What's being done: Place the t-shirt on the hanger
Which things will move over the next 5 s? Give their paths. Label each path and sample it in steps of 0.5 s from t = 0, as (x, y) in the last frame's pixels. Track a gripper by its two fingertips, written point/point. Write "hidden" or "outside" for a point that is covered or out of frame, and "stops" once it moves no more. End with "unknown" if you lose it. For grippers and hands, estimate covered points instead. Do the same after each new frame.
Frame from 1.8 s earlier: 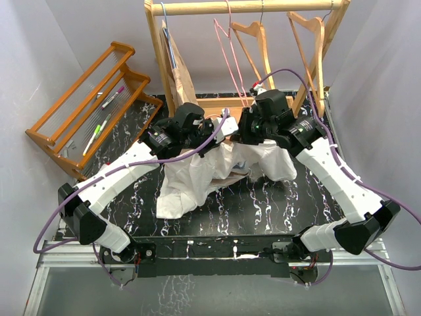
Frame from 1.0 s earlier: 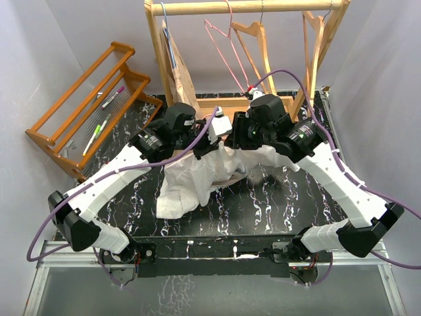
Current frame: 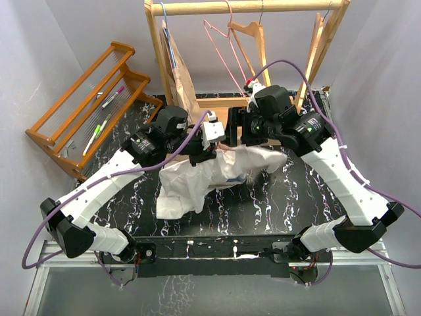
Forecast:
white printed t-shirt: (209, 176) (221, 183) (217, 184) (213, 185) (211, 184) (215, 182) (218, 181) stops
pink wire hanger: (222, 151) (222, 158) (220, 161) (218, 162) (217, 159) (218, 154) (218, 152) stops
robot's left gripper: (219, 155)/(220, 157) (218, 161)/(219, 163) (213, 162)/(213, 164) (212, 164)/(212, 166) (212, 160)/(212, 162) (204, 140)/(209, 163) (180, 140)/(192, 162) (175, 152)/(182, 163) (178, 159)/(189, 174) (184, 162)/(193, 173) (186, 163)/(190, 167)
robot's right gripper: (222, 140)/(241, 138) (226, 133)/(244, 128) (242, 152)/(255, 140) (235, 169)/(244, 156) (237, 170)/(238, 168) (241, 162)/(242, 161) stops

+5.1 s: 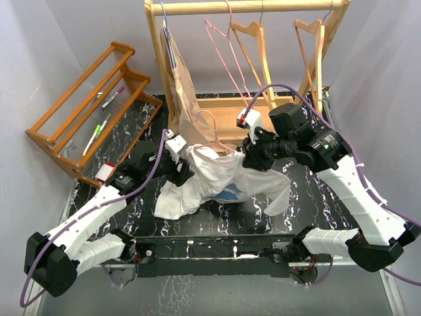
white printed t-shirt: (219, 181) (220, 181) (221, 182) (221, 182) (218, 181) (213, 178) (211, 175) (212, 172) (212, 170) (215, 174) (218, 176)
pink wire hanger: (220, 151) (221, 151) (222, 150) (222, 151) (222, 155) (220, 155) (219, 150) (219, 144) (220, 138) (217, 140) (216, 142)
robot's left gripper: (184, 161)/(195, 173) (189, 170)/(198, 180) (197, 170)/(198, 171) (189, 172)/(190, 173) (167, 159)/(168, 160) (158, 144)/(159, 145) (163, 118)/(164, 119) (168, 114)/(169, 115) (164, 115)/(176, 132) (174, 123)/(180, 141) (174, 135)/(179, 153)
robot's right gripper: (243, 164)/(244, 163) (244, 164)/(245, 163) (244, 164)/(245, 163) (246, 166)/(247, 164) (247, 169)/(248, 167) (246, 168)/(247, 166) (242, 164)/(243, 163) (242, 157)/(243, 155) (240, 150)/(241, 148) (237, 153)/(238, 152) (237, 153)/(238, 152)

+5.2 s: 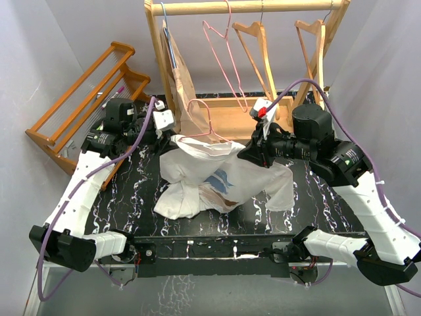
white printed t-shirt: (219, 177) (223, 179) (226, 178) (229, 178) (223, 177) (221, 176) (222, 177) (224, 178) (224, 178) (225, 179) (226, 181)
pink wire hanger: (216, 143) (218, 142) (223, 140) (229, 137) (223, 139) (222, 138) (222, 139) (222, 140) (222, 141) stops
robot's left gripper: (177, 135)/(180, 146) (191, 137)/(192, 142) (198, 134)/(198, 137) (206, 127)/(207, 132) (217, 130)/(218, 134) (209, 107)/(218, 129) (184, 114)/(198, 134) (170, 119)/(180, 130) (176, 132)/(182, 142) (184, 134)/(188, 140) (192, 139)/(194, 141)
robot's right gripper: (237, 154)/(238, 152) (238, 152)/(239, 150) (240, 150)/(241, 148) (243, 148)/(245, 146) (239, 147)/(240, 145) (237, 149)/(238, 147) (237, 150)/(238, 148) (238, 151)/(239, 149) stops

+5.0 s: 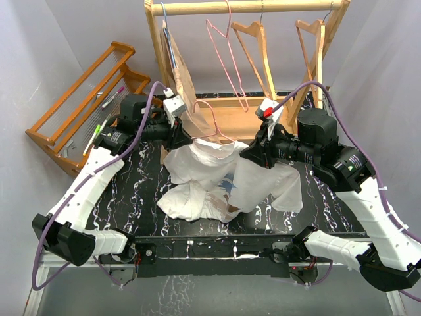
white printed t-shirt: (226, 181) (227, 179) (228, 179) (229, 179) (230, 180) (228, 181) (222, 177) (217, 173) (217, 171) (215, 169) (214, 170)
pink wire hanger: (224, 144) (224, 143) (224, 143) (225, 144) (226, 145) (226, 147) (223, 143) (220, 136) (220, 131) (219, 129) (216, 131)
robot's left gripper: (193, 139)/(194, 141) (195, 132)/(196, 133) (204, 128)/(204, 129) (204, 136)/(205, 139) (209, 135)/(211, 142) (217, 141)/(217, 143) (211, 133)/(212, 135) (209, 126)/(209, 129) (207, 122)/(208, 124) (207, 120)/(208, 122) (206, 125)/(207, 127)
robot's right gripper: (240, 153)/(241, 151) (240, 153)/(241, 151) (239, 152)/(240, 150) (239, 152)/(240, 151) (240, 153)/(241, 151) (242, 151)/(243, 150) (241, 148)/(242, 146) (242, 147)/(244, 145) (241, 156)/(253, 142) (229, 133)/(242, 119) (219, 129)/(230, 114)

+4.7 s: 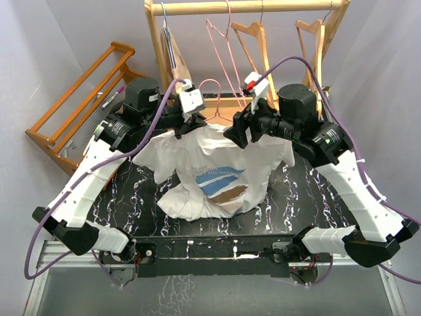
white printed t-shirt: (213, 168) (214, 171) (213, 171) (221, 168) (228, 156) (232, 140) (250, 140) (257, 153) (264, 160) (263, 154) (253, 148)
pink wire hanger: (217, 128) (216, 134) (217, 132) (229, 125) (241, 111) (249, 95) (260, 94) (267, 111) (275, 116) (272, 106) (255, 98)
robot's left gripper: (207, 121)/(207, 123) (206, 127)/(206, 129) (204, 127)/(205, 130) (184, 93)/(200, 114) (136, 62)/(163, 72) (126, 67)/(153, 72) (119, 68)/(147, 72) (126, 69)/(153, 73) (131, 70)/(156, 74) stops
robot's right gripper: (223, 132)/(236, 118) (217, 129)/(224, 116) (216, 130)/(217, 128) (229, 122)/(229, 121) (240, 110)/(240, 108) (252, 85)/(252, 83) (261, 84)/(261, 82) (265, 104)/(265, 102) (276, 114)/(278, 113) (276, 95)/(277, 94) (269, 83)/(270, 82)

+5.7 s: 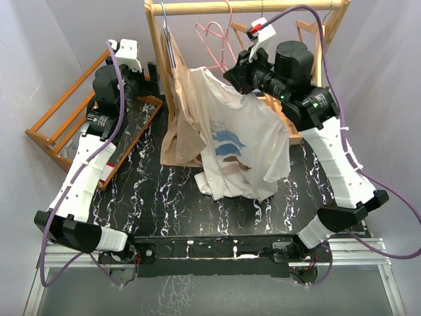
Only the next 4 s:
white printed t-shirt: (238, 138) (230, 126) (227, 119) (224, 117) (227, 125) (233, 136) (238, 146) stops
pink wire hanger: (230, 86) (227, 74) (226, 65) (221, 64) (225, 75) (233, 90) (241, 104) stops
robot's left gripper: (133, 71)/(158, 74) (133, 71)/(158, 73) (140, 68)/(163, 73) (144, 59)/(166, 64) (200, 74)/(214, 85) (202, 77)/(212, 83) (210, 85)/(215, 89) (215, 94)/(219, 96) (218, 93)/(224, 95)
robot's right gripper: (224, 74)/(226, 73) (222, 60)/(224, 59) (220, 51)/(222, 51) (215, 49)/(217, 49) (227, 61)/(229, 60) (239, 89)/(241, 88) (237, 93)/(239, 92) stops

